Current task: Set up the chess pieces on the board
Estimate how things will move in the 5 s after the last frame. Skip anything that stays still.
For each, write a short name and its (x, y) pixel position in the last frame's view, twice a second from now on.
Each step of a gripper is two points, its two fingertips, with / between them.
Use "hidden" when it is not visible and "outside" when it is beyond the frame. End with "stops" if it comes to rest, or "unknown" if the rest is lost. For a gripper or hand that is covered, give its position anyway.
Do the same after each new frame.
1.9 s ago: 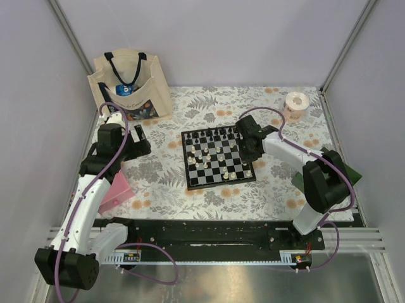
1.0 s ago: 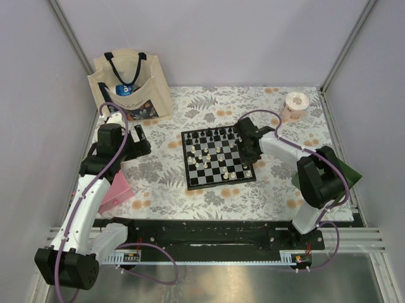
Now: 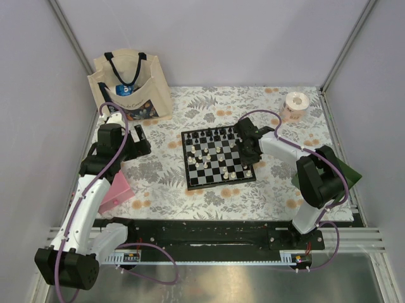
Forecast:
white pawn: (232, 145) (232, 145) (232, 145) (232, 145) (232, 145) (233, 146) (236, 149) (238, 159) (238, 165) stops
robot's right gripper: (244, 165)/(249, 164) (239, 153)/(246, 152) (228, 145)/(235, 144) (228, 144)/(235, 143) (229, 145)/(233, 144) (231, 145)/(232, 145) (237, 150)/(238, 149) (239, 163)/(240, 163) (237, 166)/(239, 165) stops

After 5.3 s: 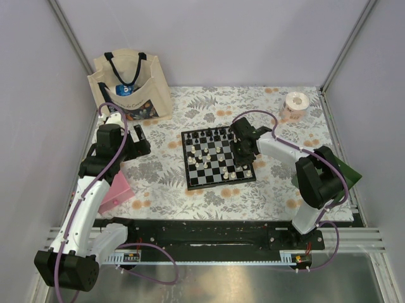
white pawn: (221, 158) (221, 158) (221, 158) (221, 158) (224, 160) (228, 162) (232, 164) (232, 165) (232, 166) stops
robot's right gripper: (237, 166)/(241, 165) (225, 149)/(233, 147) (219, 155)/(226, 153) (220, 158)/(225, 157) (222, 158)/(223, 157) (227, 155)/(228, 154) (233, 163)/(234, 163) (232, 164)/(233, 164) (232, 165)/(233, 165) stops

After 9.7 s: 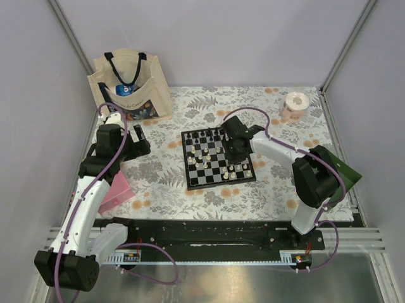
white knight: (218, 150) (218, 150) (218, 150) (218, 150) (218, 150) (219, 150) (224, 152) (235, 159) (241, 171) (241, 173) (240, 175)
robot's right gripper: (229, 164)/(233, 163) (218, 148)/(226, 146) (214, 149)/(223, 146) (214, 151)/(222, 148) (215, 149)/(221, 147) (218, 148)/(219, 148) (221, 147)/(222, 147) (237, 157)/(238, 157) (240, 168)/(241, 168) (239, 172)/(240, 171) (240, 172)/(241, 171)

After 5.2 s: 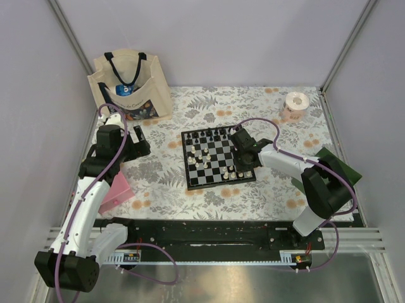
white bishop: (208, 157) (208, 157) (208, 157) (208, 157) (208, 157) (208, 157) (208, 157) (209, 156) (211, 151) (216, 151) (220, 164)
robot's right gripper: (240, 171)/(241, 171) (239, 171)/(241, 171) (239, 171)/(243, 170) (236, 162)/(243, 161) (212, 149)/(220, 147) (204, 155)/(213, 153) (206, 156)/(212, 154) (208, 155)/(210, 154) (210, 149)/(212, 148) (217, 143)/(218, 143) (220, 163)/(222, 162)

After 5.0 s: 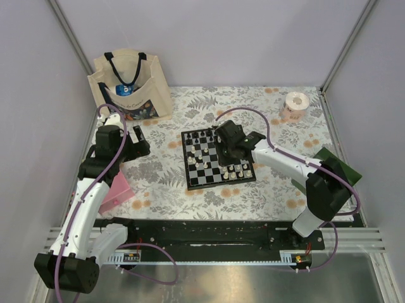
white bishop: (220, 165) (214, 174) (211, 177) stops
robot's left gripper: (127, 151)/(148, 145) (127, 151)/(148, 145) (127, 151)/(148, 145) (127, 151)/(148, 145) (127, 151)/(148, 145) (127, 151)/(148, 145) (127, 151)/(148, 145) (127, 151)/(148, 145) (117, 150)/(139, 142) (113, 149)/(135, 140) (119, 152)/(141, 144)
robot's right gripper: (220, 164)/(222, 163) (214, 172)/(215, 171) (211, 175)/(213, 174) (210, 174)/(211, 174) (209, 176)/(210, 175) (209, 176)/(211, 176) (208, 177)/(211, 175) (206, 173)/(214, 169) (205, 153)/(226, 145) (200, 150)/(220, 141) (197, 158)/(211, 152)

